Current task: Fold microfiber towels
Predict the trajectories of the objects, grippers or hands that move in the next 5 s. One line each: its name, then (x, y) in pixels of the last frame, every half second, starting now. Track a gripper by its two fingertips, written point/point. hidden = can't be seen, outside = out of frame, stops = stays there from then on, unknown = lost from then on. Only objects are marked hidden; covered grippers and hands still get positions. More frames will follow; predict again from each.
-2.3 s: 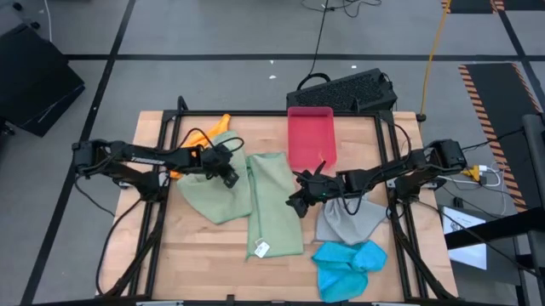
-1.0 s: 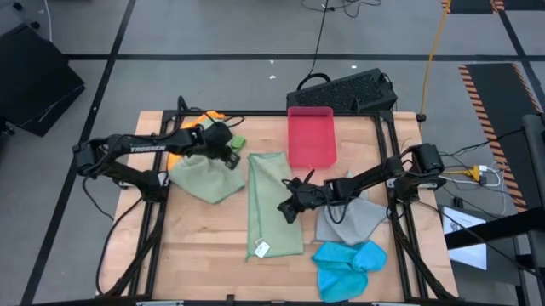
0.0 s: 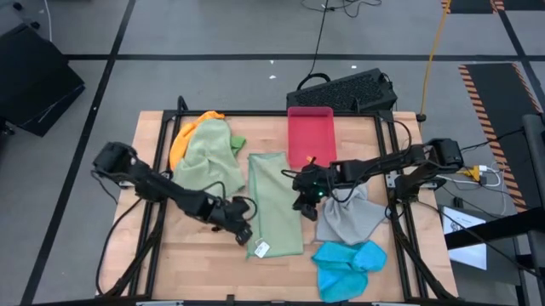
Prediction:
light green towel with white tag: (273, 206) (272, 209) (270, 213) (269, 216) (269, 216) (269, 216) (267, 216) (266, 215) (263, 216) (260, 216) (257, 216)
robot's left gripper: (250, 226)/(250, 227) (261, 237)/(261, 237) (252, 248)/(252, 248) (251, 246)/(252, 247) (257, 264)/(256, 276) (260, 261)/(259, 269) (259, 266)/(259, 266) (250, 258)/(250, 258) (242, 258)/(242, 259) (237, 260)/(237, 263) (220, 250)/(219, 261)
robot's right gripper: (293, 209)/(294, 207) (294, 214)/(294, 211) (297, 226)/(297, 224) stops

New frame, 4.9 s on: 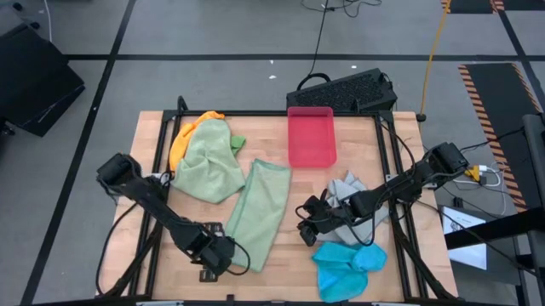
light green towel with white tag: (257, 216) (257, 216) (259, 220) (261, 225) stops
robot's left gripper: (220, 252)/(219, 261) (240, 207)/(243, 217) (243, 188)/(252, 194) (251, 207)/(253, 207) (252, 198)/(259, 200) (249, 168)/(256, 172) (248, 168)/(253, 174) (256, 163)/(261, 168) (256, 166)/(258, 174) (257, 166)/(258, 174) (258, 172)/(258, 174)
robot's right gripper: (297, 227)/(299, 226) (297, 227)/(298, 225) (301, 226)/(301, 224) (307, 218)/(307, 216) (309, 211)/(309, 209) (301, 209)/(302, 207) (291, 192)/(293, 191) (295, 189)/(297, 189) (297, 191)/(299, 190) stops

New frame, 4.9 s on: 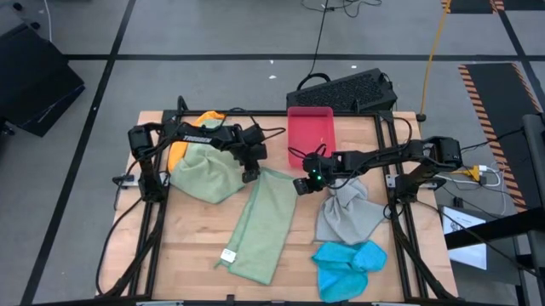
light green towel with white tag: (262, 227) (262, 225) (261, 222) stops
robot's left gripper: (258, 169)/(259, 174) (257, 168)/(257, 168) (259, 169)/(259, 170) (262, 161)/(262, 161) (257, 156)/(258, 162) (259, 158)/(260, 166) (260, 161)/(262, 167) (262, 157)/(265, 162) (264, 158)/(268, 162) (267, 165)/(267, 165) (264, 166)/(264, 166)
robot's right gripper: (300, 191)/(302, 191) (299, 187)/(301, 187) (297, 188)/(302, 188) (296, 184)/(304, 184) (295, 180)/(303, 181) (295, 178)/(302, 180) (295, 179)/(302, 180) (296, 180)/(303, 181) (298, 184)/(305, 185) stops

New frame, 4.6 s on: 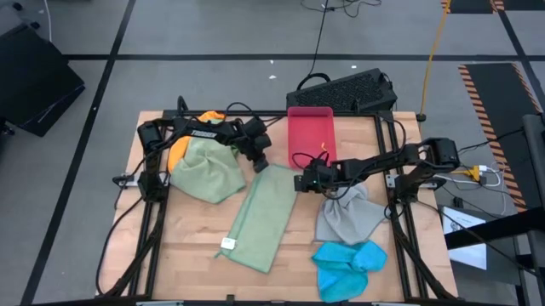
light green towel with white tag: (263, 218) (263, 219) (263, 219) (263, 219) (263, 220) (261, 221) (259, 223) stops
robot's left gripper: (267, 165)/(267, 165) (265, 166)/(265, 166) (266, 172)/(266, 172) (266, 173)/(266, 174) (265, 174)/(265, 174) (260, 178)/(260, 178) (257, 178)/(257, 178) (253, 190)/(253, 190) (252, 201)/(252, 202) (252, 200)/(252, 200) (251, 197)/(251, 197)
robot's right gripper: (299, 187)/(307, 188) (298, 182)/(307, 183) (296, 177)/(305, 178) (293, 173)/(300, 174) (292, 176)/(299, 178) (290, 176)/(298, 179) (287, 176)/(295, 176) (286, 177)/(291, 169) (283, 184)/(285, 172) (277, 186)/(278, 176) (275, 182)/(275, 181)

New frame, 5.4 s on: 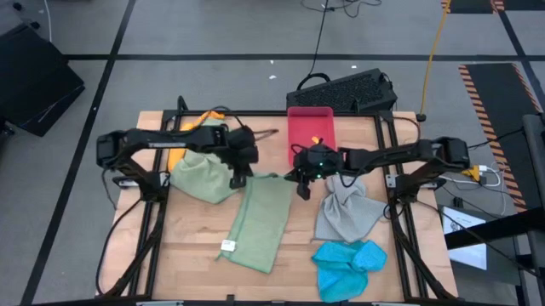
light green towel with white tag: (260, 222) (266, 212) (266, 215) (264, 220) (263, 222) stops
robot's left gripper: (251, 176)/(251, 176) (253, 161)/(253, 161) (246, 187)/(246, 188) (242, 204)/(241, 205) (238, 221)/(238, 221) (238, 229)/(238, 229) (238, 231)/(238, 232) (236, 232)/(235, 238) (246, 223)/(246, 227) (248, 222)/(248, 226) (254, 217)/(254, 222)
robot's right gripper: (284, 178)/(284, 177) (291, 163)/(291, 162) (283, 190)/(283, 189) (282, 209)/(282, 209) (278, 230)/(278, 230) (278, 236)/(278, 236) (280, 243)/(280, 241) (279, 250)/(281, 246) (279, 243)/(280, 241) (279, 239)/(279, 239) (288, 228)/(288, 228)

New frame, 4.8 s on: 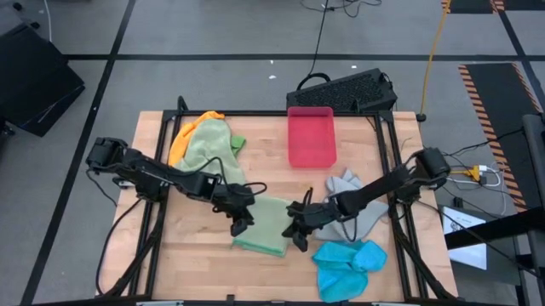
robot's left gripper: (252, 220)/(253, 224) (253, 210)/(254, 215) (249, 191)/(250, 198) (248, 188)/(249, 196) (252, 180)/(252, 188) (247, 179)/(250, 192) (250, 184)/(252, 196) (248, 190)/(249, 199) (248, 192)/(249, 198) (250, 190)/(251, 195) (251, 192)/(252, 201)
robot's right gripper: (282, 236)/(282, 236) (293, 216)/(293, 216) (296, 207)/(296, 207) (298, 203)/(299, 202) (297, 200)/(303, 198) (290, 196)/(300, 194) (288, 203)/(298, 202) (286, 205)/(296, 203) (285, 208)/(291, 206) stops

